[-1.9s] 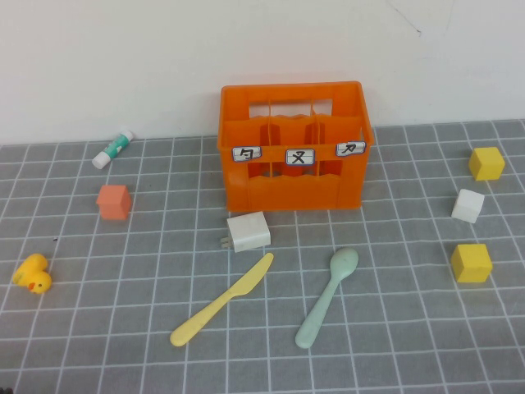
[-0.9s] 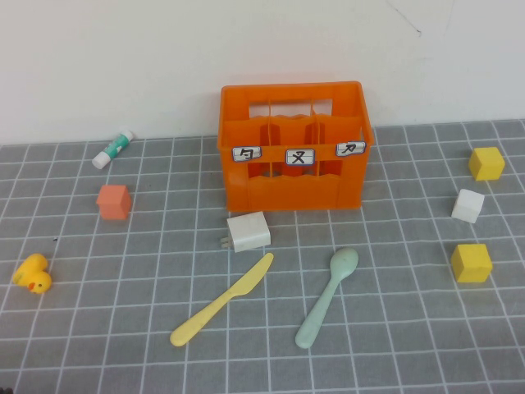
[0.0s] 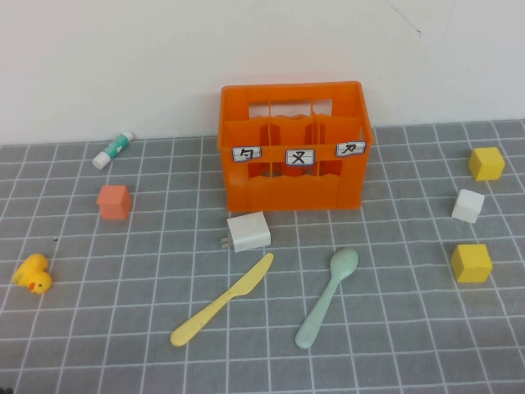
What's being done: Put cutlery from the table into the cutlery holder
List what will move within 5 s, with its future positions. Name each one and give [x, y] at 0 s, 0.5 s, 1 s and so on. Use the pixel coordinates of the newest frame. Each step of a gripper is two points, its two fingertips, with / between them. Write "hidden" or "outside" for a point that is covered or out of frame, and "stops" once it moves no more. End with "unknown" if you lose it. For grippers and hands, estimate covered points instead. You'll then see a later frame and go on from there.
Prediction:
robot's left gripper: outside outside outside outside outside outside [12, 326]/[12, 326] [124, 303]/[124, 303] [205, 337]/[205, 337] [217, 349]/[217, 349] [212, 308]/[213, 309]

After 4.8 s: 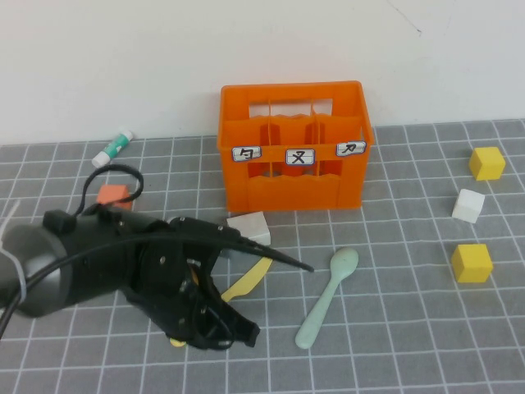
yellow plastic knife: [222, 300] [223, 300] [223, 301] [224, 290] [227, 234] [229, 177] [273, 76] [289, 43] [286, 51] [304, 53] [331, 56]
robot's left gripper: [214, 338]/[214, 338] [200, 292]/[223, 304] [204, 305]/[218, 313] [207, 310]/[216, 315] [200, 289]/[209, 294] [209, 196]/[219, 201] [270, 38]/[282, 42] [290, 42]/[301, 45] [274, 57]/[285, 58] [292, 46]/[303, 46] [329, 85]/[338, 86]

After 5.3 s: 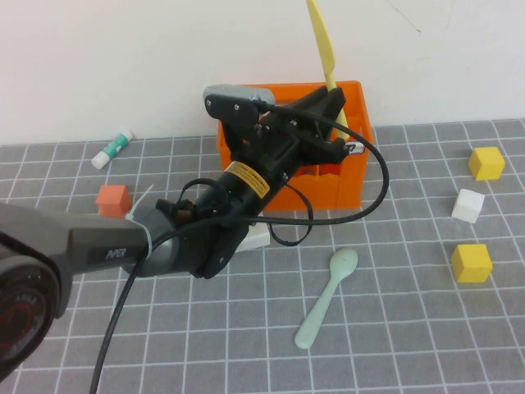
yellow plastic knife: [328, 70] [322, 76] [318, 86] [325, 105] [326, 125] [327, 145] [328, 157] stops
robot's left gripper: [328, 96]/[336, 96] [317, 96]/[325, 96] [317, 103]/[325, 104] [312, 99]/[349, 105] [309, 42]/[310, 43] [169, 154]/[169, 154] [3, 319]/[3, 319] outside outside outside outside
robot's right gripper: outside outside outside outside outside outside [466, 363]/[466, 363] [350, 310]/[350, 310] [309, 302]/[334, 298] [318, 300]/[350, 296] [317, 320]/[348, 312]

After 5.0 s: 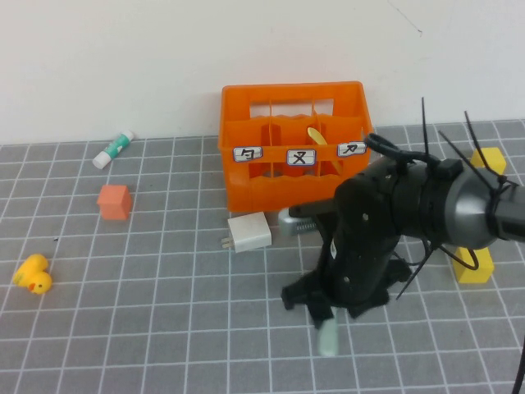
pale green plastic spoon: [331, 300] [332, 302] [333, 303] [334, 302] [309, 231] [261, 135] [220, 55] [242, 68] [240, 89] [239, 117] [238, 150]
robot's right gripper: [317, 320]/[348, 312] [349, 334]/[377, 317] [352, 331]/[364, 321] [350, 328]/[361, 318] [333, 271]/[346, 261] [275, 167]/[288, 157] [215, 94]/[228, 83] [240, 96]/[254, 89] [237, 124]/[251, 117] [228, 125]/[259, 111] [208, 9]/[217, 0]

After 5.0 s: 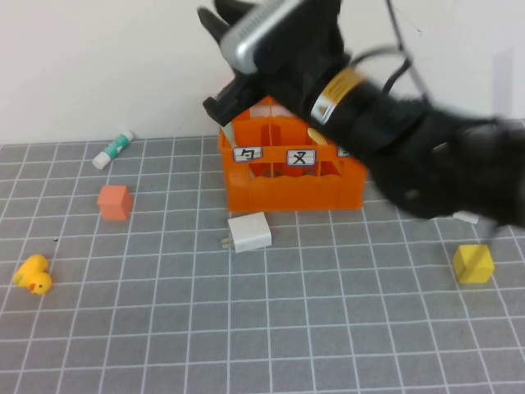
robot's left gripper: outside outside outside [1, 358]/[1, 358] [6, 362]/[7, 362] outside outside stops
robot's right gripper: [208, 9]/[217, 0] [401, 1]/[401, 1] outside outside outside outside outside outside outside outside outside

